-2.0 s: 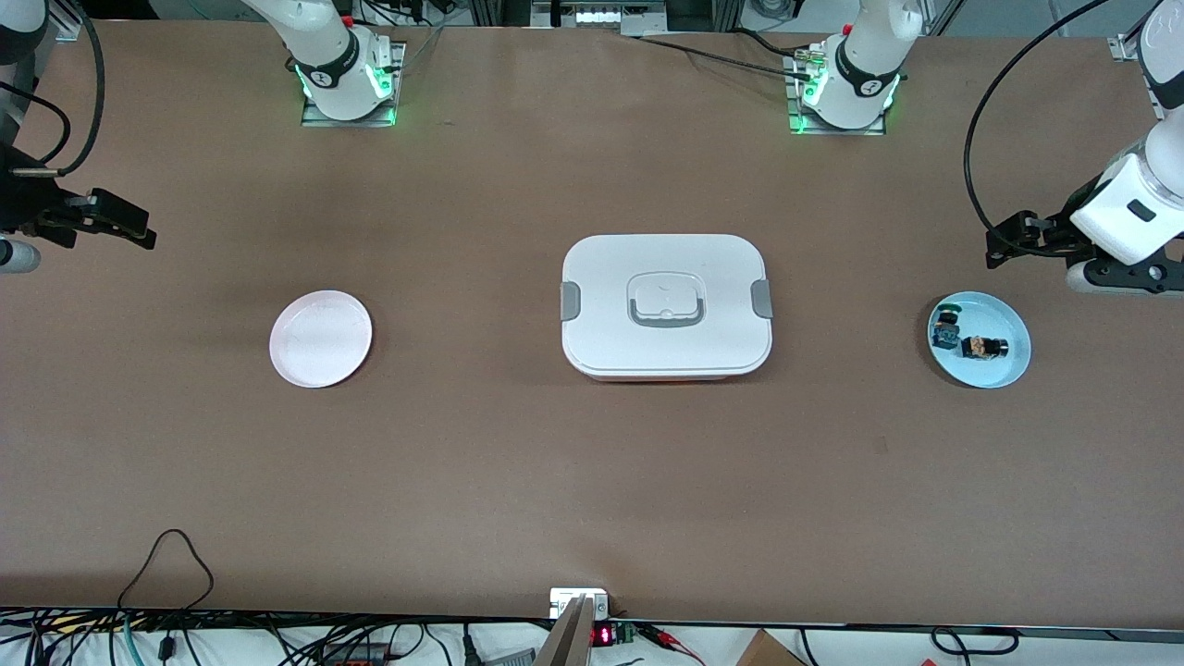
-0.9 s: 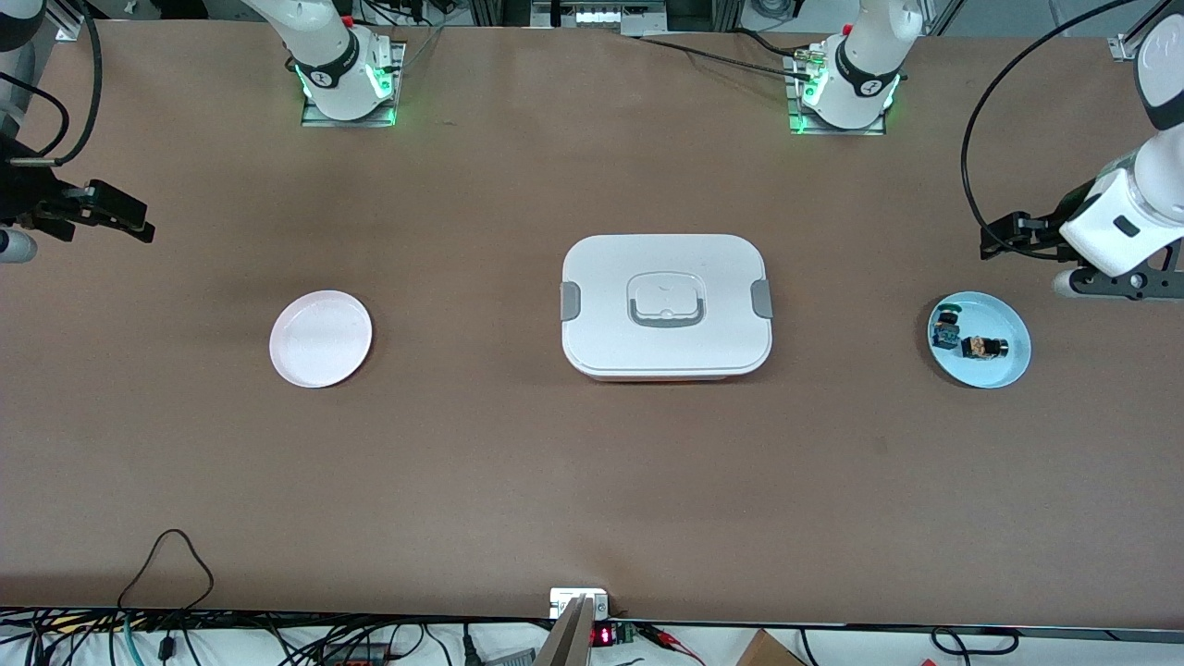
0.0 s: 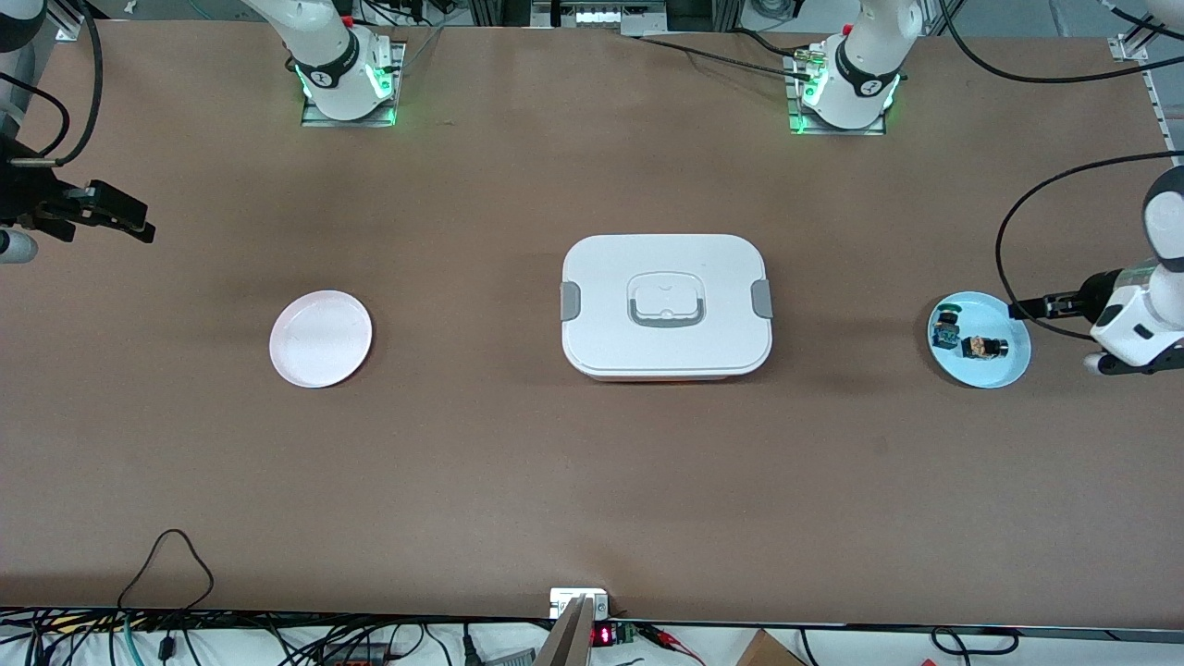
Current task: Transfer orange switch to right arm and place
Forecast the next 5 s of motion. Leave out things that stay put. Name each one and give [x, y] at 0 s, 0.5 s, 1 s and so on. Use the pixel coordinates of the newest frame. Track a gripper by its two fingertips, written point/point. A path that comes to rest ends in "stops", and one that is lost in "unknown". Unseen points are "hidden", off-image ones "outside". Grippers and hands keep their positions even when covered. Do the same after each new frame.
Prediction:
orange and black switch: [984, 348] [984, 348] [984, 348] [984, 348] [998, 343] [970, 334] [865, 315] [717, 281] [581, 249] [529, 229] [523, 227]
robot's left gripper: [1011, 314]/[1066, 308] [985, 354]/[1036, 354] [968, 351]/[1015, 352] [963, 344]/[1002, 345] [983, 348]/[1020, 352] [969, 329]/[1001, 352] [857, 295]/[865, 333] [715, 256]/[709, 304] [570, 230]/[571, 280] [520, 209]/[525, 259] [515, 209]/[520, 259]
robot's right gripper: [76, 235]/[148, 236] [77, 235]/[149, 236] [78, 235]/[150, 236] [78, 235]/[150, 236] [81, 235]/[153, 236] [82, 235]/[154, 236] [83, 236]/[155, 237] [157, 238]/[211, 230] [298, 218]/[301, 197] [406, 215]/[390, 201] [470, 217]/[453, 194]

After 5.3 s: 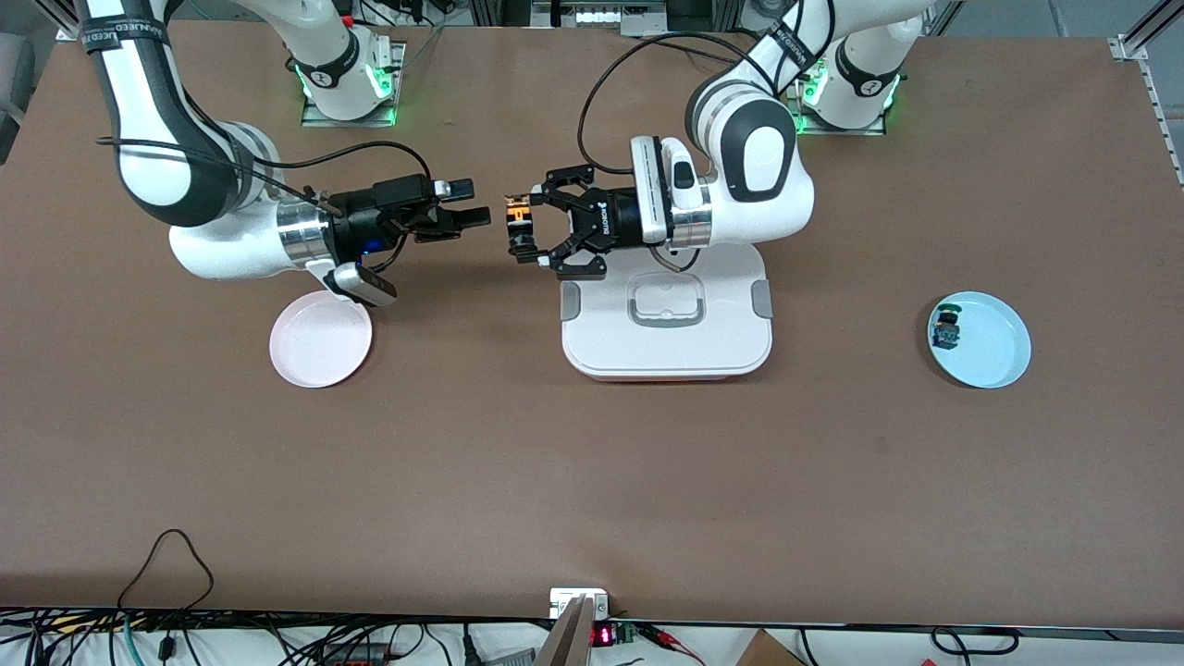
orange and black switch: [520, 226] [519, 225] [518, 224] [513, 226] [490, 238] [467, 250] [394, 253] [307, 284] [298, 310] [306, 323] [315, 335]
robot's left gripper: [512, 206]/[517, 256] [508, 202]/[513, 252] [508, 202]/[513, 252] [509, 204]/[514, 253] [517, 199]/[525, 265] [580, 196]/[578, 268] [606, 190]/[604, 259] [655, 193]/[664, 254] [769, 198]/[807, 249] [865, 224]/[932, 251] [963, 253]/[1041, 254]
robot's right gripper: [488, 212]/[473, 187] [514, 220]/[501, 194] [521, 219]/[510, 193] [525, 212]/[521, 200] [525, 214]/[520, 201] [489, 233]/[485, 220] [392, 247]/[399, 232] [294, 287]/[307, 267] [280, 320]/[290, 299] [296, 335]/[304, 316] [303, 347]/[312, 326]

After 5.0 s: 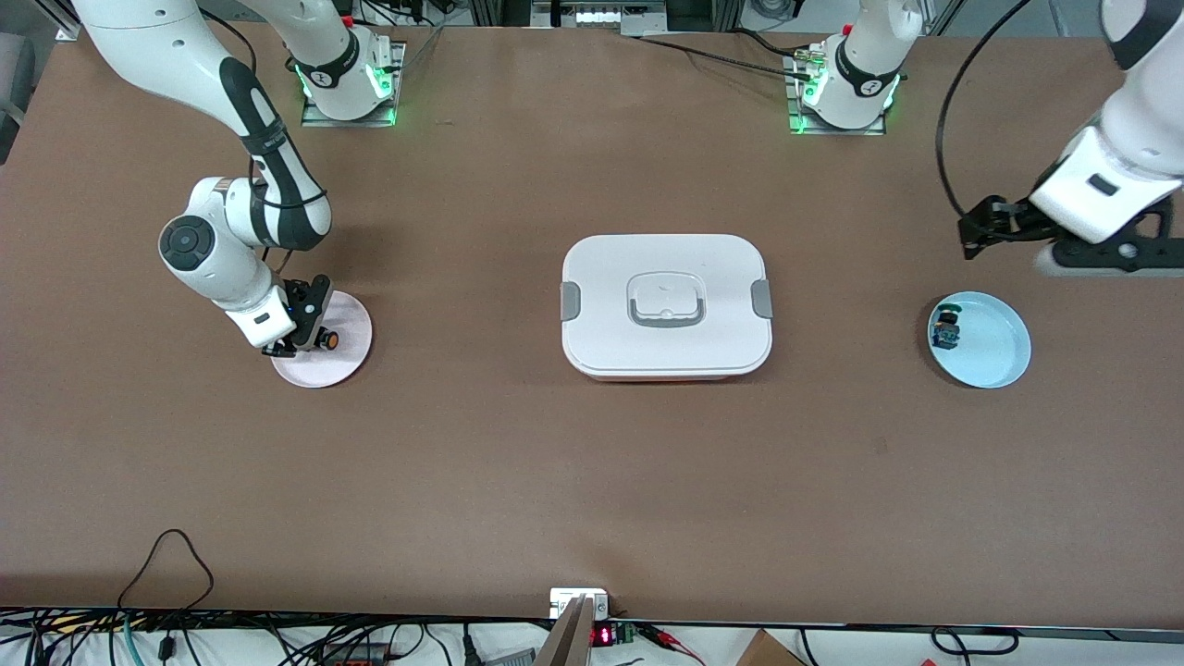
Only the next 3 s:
robot's right gripper: [302, 348]/[312, 325] [265, 354]/[292, 308] [219, 335]/[270, 297] [207, 274]/[265, 269] [69, 252]/[140, 258] [76, 251]/[145, 257] [62, 211]/[133, 217]

